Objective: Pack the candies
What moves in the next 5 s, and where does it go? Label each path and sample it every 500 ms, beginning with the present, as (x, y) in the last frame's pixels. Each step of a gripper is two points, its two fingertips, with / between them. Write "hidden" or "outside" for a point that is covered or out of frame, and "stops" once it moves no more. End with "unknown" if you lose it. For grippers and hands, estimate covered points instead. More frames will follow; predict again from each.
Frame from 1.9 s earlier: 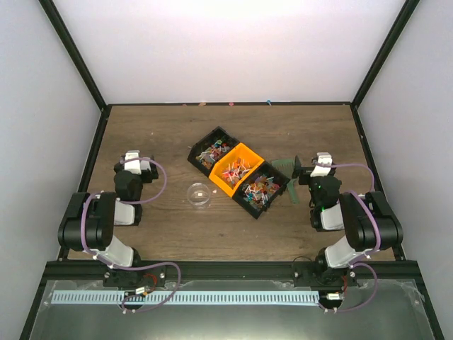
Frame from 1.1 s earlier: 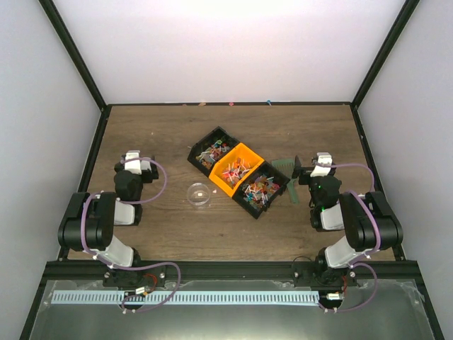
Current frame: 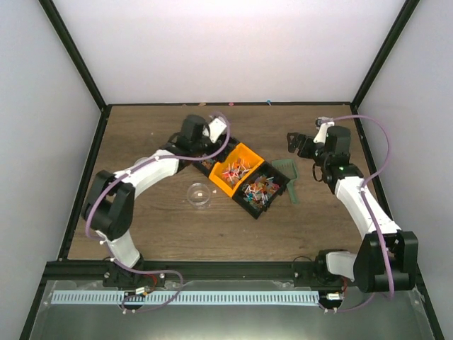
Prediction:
black and orange candy bins: (239, 172) (239, 172) (238, 170) (234, 163) (229, 149) stops
green slotted scoop: (287, 176) (287, 176) (287, 175) (290, 170) (293, 165) stops
white round lid: (144, 166) (144, 166) (144, 166) (144, 166) hidden hidden hidden (144, 166) (144, 167) (144, 169) (151, 180)
robot's left gripper: (216, 131)/(234, 146) (218, 148)/(230, 159) (223, 152)/(227, 156) (218, 150)/(223, 152) (211, 143)/(216, 143) (202, 142)/(220, 143) (154, 136)/(178, 131) (145, 157)/(152, 155) (151, 163)/(155, 163) (153, 166)/(155, 166) (159, 175)/(160, 175)
robot's right gripper: (288, 135)/(311, 139) (286, 148)/(307, 153) (285, 150)/(306, 156) (287, 145)/(306, 152) (289, 150)/(309, 159) (292, 150)/(310, 159) (273, 157)/(290, 164) (277, 158)/(288, 163) (279, 158)/(290, 163) (278, 161)/(289, 165) (275, 161)/(287, 166)

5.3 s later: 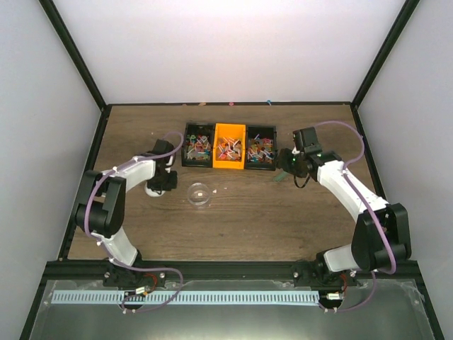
green slotted scoop: (293, 165) (293, 165) (293, 165) (293, 165) (293, 165) (297, 170) (266, 151) (238, 146) (222, 155) stops
robot's left gripper: (166, 187)/(169, 187) (158, 179)/(176, 179) (156, 160)/(175, 158) (154, 161)/(173, 160) (153, 161)/(172, 160) (160, 149)/(180, 147) (197, 129)/(214, 125) (212, 133)/(224, 128) (213, 149)/(219, 146) (213, 146)/(220, 143) (213, 146)/(215, 145)
robot's right gripper: (275, 161)/(288, 166) (280, 165)/(297, 175) (277, 169)/(292, 180) (277, 172)/(290, 181) (280, 173)/(289, 178) (289, 181)/(294, 183) (280, 161)/(285, 163) (233, 178)/(237, 177) (225, 172)/(230, 171) (226, 176)/(230, 174) (224, 176)/(229, 175)

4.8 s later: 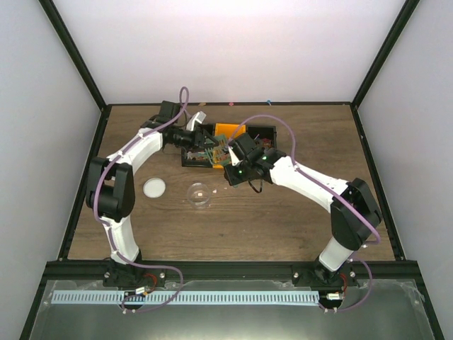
green slotted scoop: (220, 156) (221, 153) (227, 144) (233, 134) (232, 131) (233, 130) (232, 132) (233, 132) (238, 132) (251, 140) (264, 155)
robot's left gripper: (214, 146)/(218, 144) (215, 145)/(216, 144) (216, 137)/(217, 135) (221, 132)/(222, 130) (221, 129)/(222, 127) (222, 129)/(222, 127) (222, 131)/(222, 129) (222, 130)/(223, 128) (221, 132)/(224, 127) (190, 125)/(205, 118) (177, 147)/(194, 147)
robot's right gripper: (225, 176)/(230, 175) (222, 176)/(239, 171) (252, 143)/(267, 153) (244, 140)/(249, 146) (244, 142)/(247, 146) (245, 143)/(248, 147) (246, 143)/(248, 146) (246, 144)/(248, 146) (247, 145)/(248, 146) (265, 147)/(266, 149) (272, 159)/(273, 161)

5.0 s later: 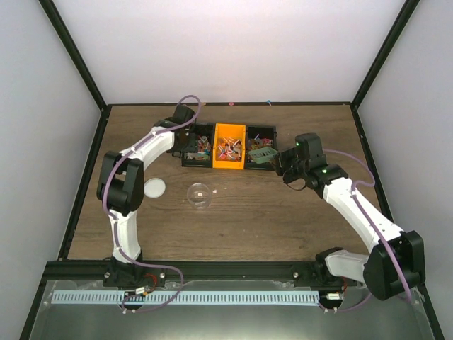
black and orange candy bins: (229, 147) (233, 148) (237, 149) (239, 152) (240, 153) (241, 153) (242, 152) (244, 151) (246, 152) stops
green slotted scoop: (265, 156) (267, 156) (269, 155) (269, 158) (270, 158) (271, 157) (272, 152) (274, 153) (278, 155) (280, 156) (277, 152)
robot's left gripper: (176, 147)/(193, 147) (185, 149)/(191, 149) (191, 161)/(194, 160) (192, 165)/(195, 165) (193, 166)/(196, 166) (195, 167)/(198, 166) (197, 166)/(200, 165) (198, 165)/(201, 164) (199, 165)/(203, 164) (200, 165)/(210, 163) (199, 160)/(213, 158)
robot's right gripper: (273, 159)/(273, 161) (272, 158)/(273, 160) (277, 154)/(277, 156) (274, 155)/(275, 157) (275, 153)/(275, 155) (277, 158)/(278, 160) (274, 152)/(275, 154) (276, 161)/(276, 162) (281, 168)/(281, 170) (285, 167)/(285, 168) (285, 163)/(285, 165)

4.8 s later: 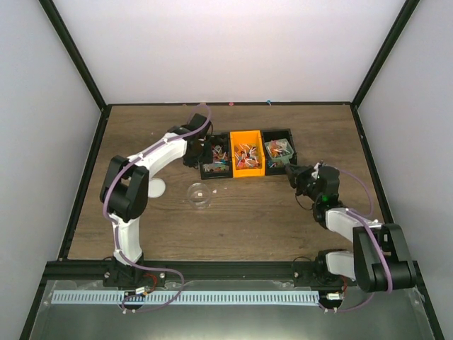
green slotted scoop: (280, 154) (271, 150) (245, 164) (225, 177) (220, 181) (219, 182) (218, 183) (218, 182) (218, 178) (223, 173) (242, 157)
robot's left gripper: (200, 163)/(210, 161) (195, 155)/(210, 152) (173, 158)/(188, 152) (168, 164)/(183, 158) (165, 163)/(180, 156) (166, 164)/(180, 157) (167, 164)/(181, 158) (167, 166)/(181, 159) (168, 166)/(182, 159) (169, 165)/(183, 157) (186, 153)/(200, 148)
robot's right gripper: (286, 165)/(286, 167) (281, 165)/(281, 166) (261, 177)/(261, 178) (242, 185)/(243, 186) (239, 190)/(240, 190) (238, 187)/(239, 187) (232, 191)/(233, 190) (233, 189)/(235, 189) (232, 186)/(233, 185) (230, 187)/(232, 186) (252, 163)/(254, 163)

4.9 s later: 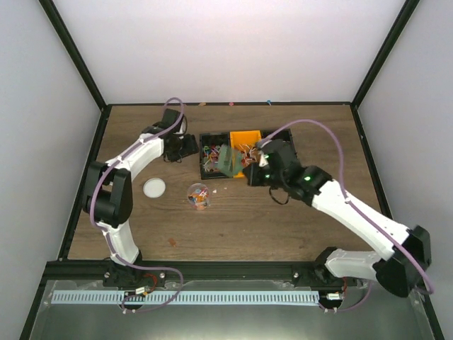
black and orange candy bins: (248, 154) (248, 154) (248, 154) (248, 154) (249, 154) (250, 152) (248, 148) (246, 147) (246, 146) (245, 146) (242, 144)
green slotted scoop: (233, 163) (273, 145) (280, 159) (282, 164) (281, 162) (268, 149) (255, 149) (253, 156) (248, 152) (248, 155) (245, 147)
robot's left gripper: (183, 155)/(198, 149) (191, 153)/(202, 150) (196, 157)/(206, 155) (202, 161)/(204, 161) (202, 161)/(205, 161) (204, 160)/(206, 160) (203, 160)/(205, 160) stops
robot's right gripper: (244, 171)/(246, 171) (284, 160)/(285, 162) (290, 165)/(290, 167) (288, 166)/(289, 168) (287, 160)/(287, 163) (274, 148)/(275, 151) (260, 148)/(260, 150) (259, 155)/(259, 157) (251, 150)/(252, 151) (253, 154)/(254, 156) (250, 150)/(250, 152)

